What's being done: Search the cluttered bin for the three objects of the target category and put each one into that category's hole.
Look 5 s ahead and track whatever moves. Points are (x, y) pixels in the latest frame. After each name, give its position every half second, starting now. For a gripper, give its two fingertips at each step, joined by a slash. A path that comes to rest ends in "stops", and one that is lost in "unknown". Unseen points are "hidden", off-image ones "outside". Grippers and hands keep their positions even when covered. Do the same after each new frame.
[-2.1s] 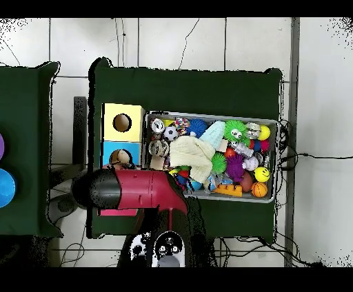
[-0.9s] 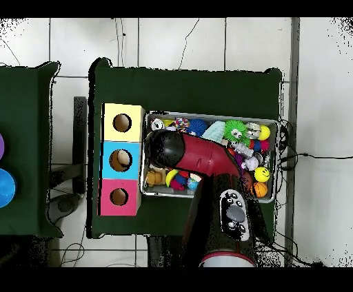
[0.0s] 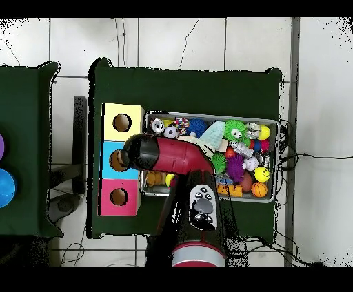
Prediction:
gripper: (148, 141)/(159, 143) (147, 138)/(158, 139) (154, 138)/(165, 141) (156, 148)/(167, 151) (152, 163)/(163, 166) (173, 170)/(182, 174) (184, 170)/(193, 175) (177, 168)/(186, 172) (170, 167)/(179, 171) (164, 171)/(174, 175) (165, 166)/(176, 169)

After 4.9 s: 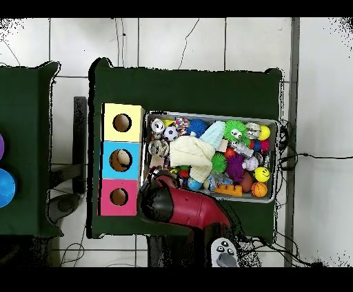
gripper: (165, 167)/(175, 171) (166, 159)/(177, 163) (167, 140)/(178, 144) (168, 125)/(179, 128) (172, 106)/(183, 109) (173, 97)/(184, 100) (167, 99)/(179, 99) (166, 98)/(177, 97) (172, 99)/(182, 97) (181, 112)/(191, 111) (178, 121)/(188, 120)

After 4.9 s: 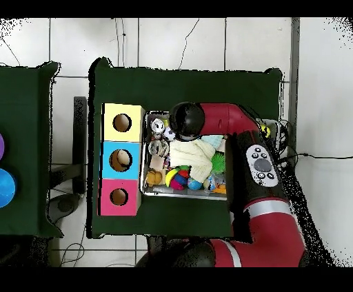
gripper: (179, 120)/(190, 119) (172, 124)/(183, 123) (170, 126)/(180, 125) (170, 127)/(180, 126) (170, 127)/(180, 126) (170, 132)/(181, 130) (171, 130)/(182, 128) (174, 131)/(185, 130) (184, 132)/(194, 130) (186, 133)/(197, 131) (182, 134)/(191, 132)

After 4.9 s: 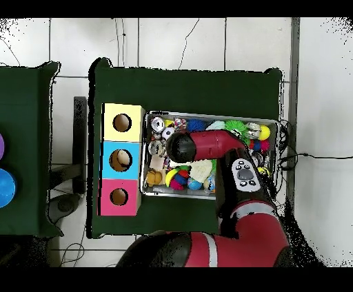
gripper: (182, 134)/(191, 132) (181, 134)/(191, 132) (180, 133)/(190, 132) (178, 130)/(188, 129) (178, 130)/(188, 129) (177, 132)/(187, 131) (177, 131)/(187, 130) (175, 126)/(186, 126) (168, 122)/(178, 121) (168, 119)/(178, 119) (169, 116)/(179, 115)

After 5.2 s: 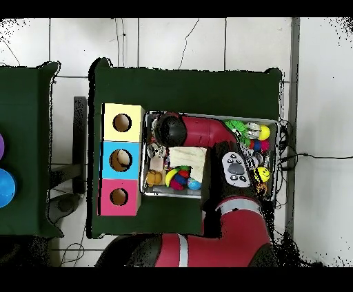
gripper: (169, 115)/(179, 115) (169, 115)/(180, 115) (176, 110)/(187, 110) (194, 108)/(206, 109) (188, 114)/(198, 114) (176, 121)/(186, 121) (174, 122)/(184, 122) (174, 121)/(184, 120) (174, 120)/(184, 120) (174, 120)/(183, 120) (177, 120)/(178, 120)

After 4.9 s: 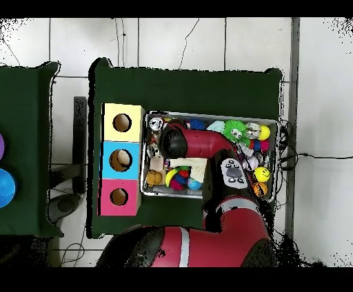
gripper: (177, 120)/(178, 120) (177, 120)/(178, 120) (172, 120)/(172, 120) (165, 114)/(165, 114) (160, 112)/(161, 112) (161, 111)/(162, 111) (167, 120)/(168, 120) (155, 126)/(156, 126) (137, 128)/(137, 128) stops

